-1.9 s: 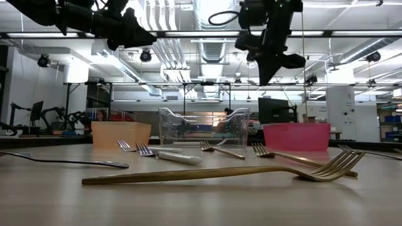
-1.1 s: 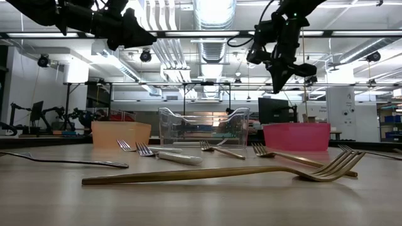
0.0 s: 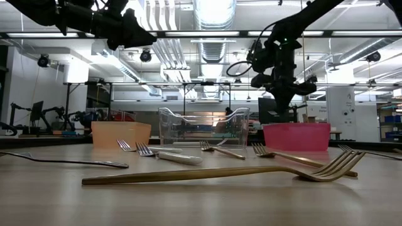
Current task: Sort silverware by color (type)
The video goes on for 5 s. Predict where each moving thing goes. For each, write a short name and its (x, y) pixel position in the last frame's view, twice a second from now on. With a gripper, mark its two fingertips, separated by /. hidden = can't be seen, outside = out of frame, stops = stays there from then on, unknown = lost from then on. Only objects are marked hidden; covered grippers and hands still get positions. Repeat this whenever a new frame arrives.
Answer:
silver fork: (286, 110) (286, 111) (286, 114) (289, 121) (288, 121) hidden hidden hidden hidden hidden hidden
robot's right gripper: (282, 112)/(282, 112) (281, 114)/(281, 114) (282, 117)/(282, 117) (284, 122)/(284, 122) (283, 122)/(283, 122) (282, 125)/(282, 125) (281, 126)/(281, 126) (279, 125)/(279, 125) (280, 126)/(280, 126) (277, 126)/(277, 126) (276, 127)/(276, 127)

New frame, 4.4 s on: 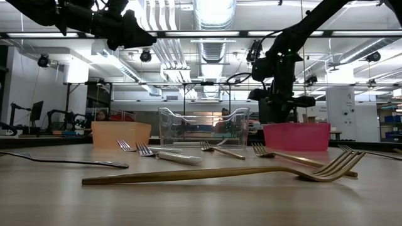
robot's right gripper: (278, 126)/(278, 126) (276, 127)/(276, 127) (276, 127)/(276, 127) (276, 127)/(276, 127) (278, 124)/(278, 124) (279, 125)/(279, 125) (277, 126)/(277, 126) (278, 126)/(278, 126) (284, 127)/(284, 127) (288, 132)/(288, 132) (283, 133)/(283, 133)

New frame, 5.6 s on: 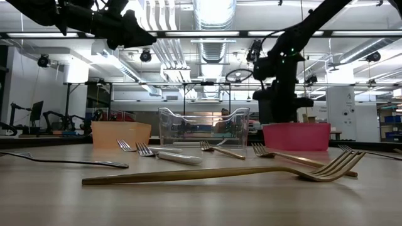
robot's left gripper: (153, 44)/(156, 41) (152, 44)/(156, 41) (154, 55)/(157, 48) (166, 50)/(169, 41) (113, 85)/(118, 75) (34, 105)/(39, 99) (57, 118)/(57, 112) (64, 146)/(54, 147) (65, 151)/(54, 155) (71, 149)/(55, 155) (65, 155)/(48, 163)
robot's right gripper: (278, 126)/(281, 126) (258, 87)/(260, 87) (254, 68)/(255, 69) (253, 61)/(253, 62) (251, 55)/(252, 56) (251, 56)/(252, 57) (252, 57)/(252, 58) (252, 57)/(252, 58) (251, 63)/(251, 63) stops

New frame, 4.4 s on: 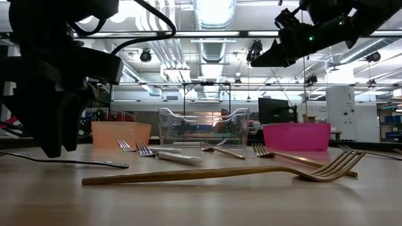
silver fork: (58, 161) (57, 161) (57, 161) (56, 161) (56, 161) (56, 161) (56, 161) (54, 161) (52, 161) (51, 156) (84, 105)
robot's left gripper: (71, 149)/(55, 155) (65, 154)/(49, 161) (63, 155)/(46, 162) (59, 153)/(39, 160) (58, 144)/(36, 147) (33, 157)/outside (36, 160)/(4, 167) (36, 162)/(7, 169) (33, 163)/(16, 167) (25, 162)/(25, 162) (70, 113)/(70, 113)

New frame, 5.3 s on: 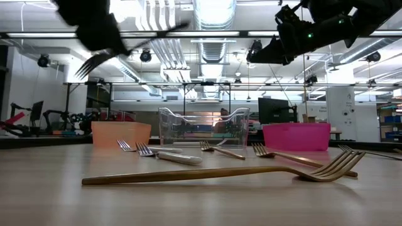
silver fork: (128, 51) hidden (219, 13) (217, 23) (215, 32) (213, 40) (212, 46) (212, 44) (226, 47) (238, 47) (236, 48)
robot's left gripper: (130, 50)/(130, 50) outside outside (218, 27)/(218, 27) (209, 44)/(209, 44) (211, 48)/(211, 48) (211, 48)/(211, 48) (212, 45)/(214, 45) (209, 37)/(216, 37) (207, 0)/outside (196, 20)/(196, 12)
robot's right gripper: (249, 60)/(249, 60) (247, 56)/(248, 57) (236, 43)/(236, 44) (238, 21)/(234, 27) (225, 33)/(226, 39) (213, 31)/(212, 38) (212, 37)/(212, 40) (212, 38)/(212, 39) (219, 41)/(219, 41) (236, 40)/(236, 40) (234, 58)/(234, 58)

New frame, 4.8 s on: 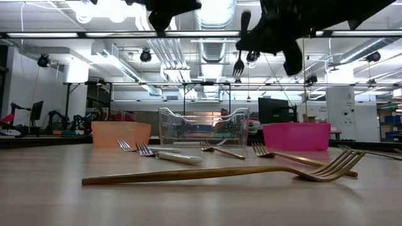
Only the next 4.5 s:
silver fork: (242, 45) (228, 51) (214, 57) (212, 55) (212, 54) (212, 54) (213, 54) (212, 61) (212, 61) (212, 65)
robot's left gripper: (200, 6)/outside (194, 38)/(195, 27) (199, 49)/(203, 33) (211, 54)/(214, 38) (212, 46)/(215, 30) (217, 54)/(221, 37) (219, 61)/(222, 47) (220, 49)/(221, 35) (221, 43)/(221, 43) (221, 43)/(221, 43)
robot's right gripper: (236, 49)/(236, 49) (224, 54)/(224, 54) (209, 61)/(209, 61) (207, 57)/(207, 57) (207, 58)/(207, 58) (207, 58)/(207, 58) (207, 58)/(207, 58) (206, 64)/(206, 64) (206, 64)/(206, 64) (207, 66)/(205, 61)

